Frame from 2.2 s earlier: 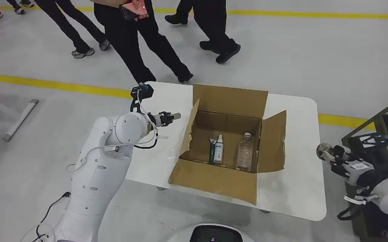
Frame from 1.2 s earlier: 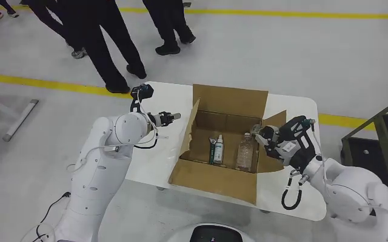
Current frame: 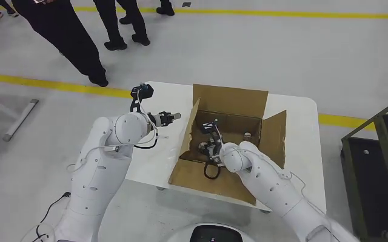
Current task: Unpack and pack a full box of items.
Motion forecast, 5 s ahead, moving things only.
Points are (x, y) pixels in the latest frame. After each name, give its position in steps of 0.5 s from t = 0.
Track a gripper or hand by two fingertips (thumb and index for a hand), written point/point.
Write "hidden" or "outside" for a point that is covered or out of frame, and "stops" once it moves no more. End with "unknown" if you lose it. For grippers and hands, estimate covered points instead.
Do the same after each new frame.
left gripper: (180, 114)/(180, 117) (180, 114)/(180, 117) (180, 114)/(180, 117) (180, 114)/(180, 117) (180, 114)/(180, 117) (180, 114)/(180, 117) (180, 114)/(180, 117) (187, 119)/(187, 124) (194, 125)/(194, 132) (201, 130)/(200, 139) (203, 132)/(201, 142)
right gripper: (201, 151)/(204, 144) (199, 151)/(201, 143) (204, 150)/(206, 142) (249, 143)/(252, 137) (295, 135)/(299, 131) (292, 135)/(296, 132) (246, 142)/(249, 139) (243, 143)/(246, 140) stops
bystander's hand: (41, 0)/(45, 4) (28, 1)/(31, 6) (16, 2)/(19, 8) outside outside outside outside outside outside outside outside

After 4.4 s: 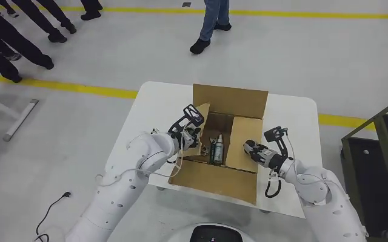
cardboard box: (222, 143) (222, 143) (222, 143) (222, 143) (222, 143) (222, 143) (222, 143) (222, 143) (223, 142) (224, 140) (224, 135)
left gripper: (201, 129)/(200, 139) (202, 132)/(201, 142) (204, 134)/(202, 145) (204, 123)/(211, 143) (202, 124)/(211, 152) (199, 128)/(205, 164) (191, 131)/(196, 167) (177, 143)/(180, 179) (171, 155)/(172, 189) (180, 146)/(182, 180) (186, 130)/(191, 164)
right gripper: (244, 146)/(246, 143) (243, 144)/(246, 141) (243, 142)/(246, 139) (255, 133)/(258, 130) (262, 129)/(265, 127) (267, 125)/(271, 123) (265, 127)/(269, 125) (270, 127)/(274, 125) (274, 126)/(279, 124) (276, 126)/(280, 124) (278, 125)/(283, 123)

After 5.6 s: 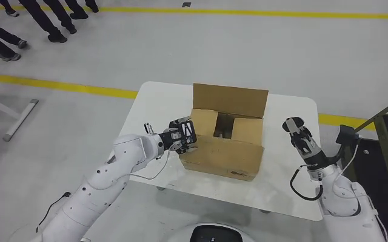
cardboard box: (224, 134) (224, 134) (224, 134) (224, 134) (223, 136) (222, 141) stops
left gripper: (190, 117)/(197, 148) (189, 117)/(196, 146) (188, 116)/(195, 145) (187, 116)/(195, 145) (186, 114)/(194, 144) (186, 113)/(193, 143) (185, 114)/(193, 143) (184, 115)/(192, 144) (178, 116)/(187, 144) (170, 118)/(181, 145) (162, 125)/(174, 150)
right gripper: (286, 121)/(290, 119) (252, 142)/(255, 139) (259, 131)/(262, 129) (277, 104)/(281, 102) (270, 97)/(273, 95) (260, 107)/(263, 104) (252, 127)/(255, 124) (246, 115)/(250, 113) (237, 119)/(240, 117) (228, 128)/(232, 125) (228, 128)/(232, 125)

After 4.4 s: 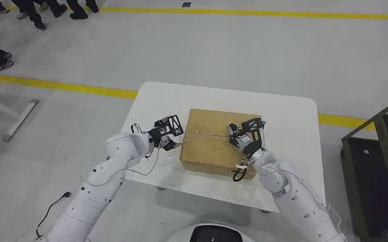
left gripper: (172, 116)/(182, 144) (164, 123)/(175, 149) (160, 125)/(172, 149) (161, 118)/(176, 139) (162, 111)/(179, 130) (161, 104)/(181, 123) (161, 97)/(183, 116) (173, 92)/(197, 114) (179, 93)/(203, 116) (166, 106)/(189, 128) (159, 122)/(179, 143)

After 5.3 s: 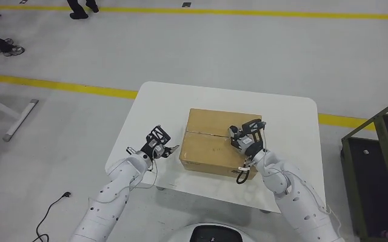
clear tape strip: (173, 149) (177, 143) (180, 136) (181, 130) (182, 125) (183, 120) (190, 117) (199, 123) (206, 126) stops
left gripper: (159, 126)/(179, 146) (168, 125)/(182, 140) (177, 124)/(184, 133) (180, 120)/(185, 127) (178, 113)/(186, 121) (176, 106)/(187, 115) (180, 99)/(192, 110) (191, 101)/(202, 112) (204, 105)/(220, 128) (190, 95)/(213, 119) (165, 100)/(190, 120)
right gripper: (229, 129)/(232, 127) (228, 129)/(232, 127) (228, 128)/(231, 126) (227, 129)/(231, 126) (227, 129)/(230, 127) (226, 129)/(229, 127) (228, 127)/(232, 125) (234, 124)/(238, 121) (253, 121)/(257, 118) (246, 125)/(256, 118) (225, 133)/(234, 122)

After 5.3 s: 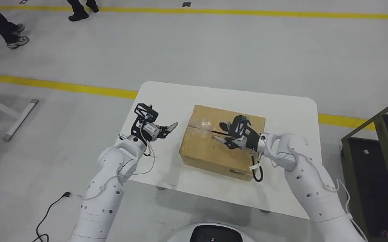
right gripper: (213, 137)/(220, 124) (206, 138)/(212, 118) (210, 134)/(215, 117) (215, 130)/(218, 116) (218, 129)/(221, 116) (220, 133)/(221, 122) (227, 139)/(224, 126) (237, 143)/(234, 122) (256, 147)/(268, 119) (240, 136)/(250, 119) (239, 134)/(247, 120)

